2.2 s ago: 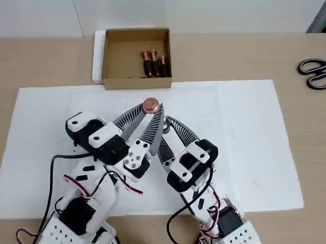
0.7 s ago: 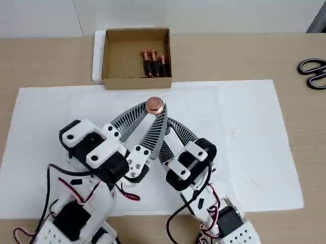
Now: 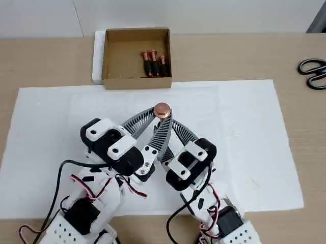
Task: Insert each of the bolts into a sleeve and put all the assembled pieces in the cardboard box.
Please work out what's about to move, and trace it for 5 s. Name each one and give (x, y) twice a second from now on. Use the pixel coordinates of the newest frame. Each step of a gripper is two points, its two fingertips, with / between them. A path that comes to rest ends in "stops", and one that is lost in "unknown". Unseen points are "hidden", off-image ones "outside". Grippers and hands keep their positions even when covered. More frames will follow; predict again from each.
copper bolt: (162, 113) (160, 114) (161, 118) (161, 123) (162, 127) (163, 128) (163, 129) (171, 125) (182, 120) (187, 118) (187, 110)
black sleeve: (164, 128) (162, 128) (162, 128) (163, 128) (163, 130) (164, 130) (164, 130) (171, 127) (182, 123) (186, 121) (186, 114)
left gripper: (157, 107)/(172, 110) (155, 108)/(169, 110) (156, 111)/(170, 114) (155, 114)/(170, 120) (149, 109)/(173, 123) (127, 98)/(144, 106) (94, 98)/(100, 100) (82, 114)/(86, 114) (86, 130)/(89, 130) stops
right gripper: (155, 126)/(167, 118) (154, 127)/(166, 118) (154, 127)/(166, 118) (154, 127)/(166, 118) (154, 126)/(166, 118) (154, 126)/(166, 117) (154, 126)/(166, 117) (162, 122)/(174, 114) (173, 116)/(186, 111) (179, 115)/(192, 110) (175, 104)/(188, 98)

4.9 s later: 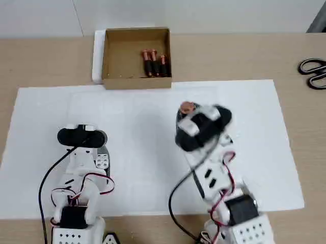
copper bolt: (187, 110) hidden hidden hidden hidden hidden hidden hidden (128, 65) (125, 68) (125, 68)
black sleeve: (186, 114) hidden hidden hidden hidden hidden hidden hidden (129, 72) stops
right gripper: (179, 110)/(192, 103) (161, 83)/(173, 77) (146, 60)/(157, 56) (142, 57)/(153, 54) (137, 54)/(148, 52) (134, 53)/(145, 51) (133, 54)/(145, 52) (132, 56)/(145, 54) (132, 56)/(147, 55) (136, 56)/(153, 56) (147, 57)/(161, 55)

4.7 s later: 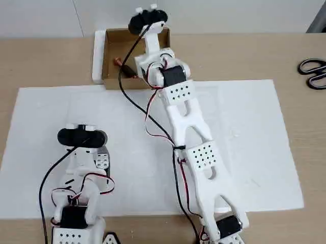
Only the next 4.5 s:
right gripper: (140, 57)/(155, 56) (151, 56)/(165, 55) (173, 62)/(184, 60) (191, 72)/(200, 70) (196, 102)/(203, 100) (208, 125)/(214, 123) (222, 135)/(226, 134) (215, 139)/(219, 138) (214, 142)/(218, 141) (213, 143)/(218, 142)

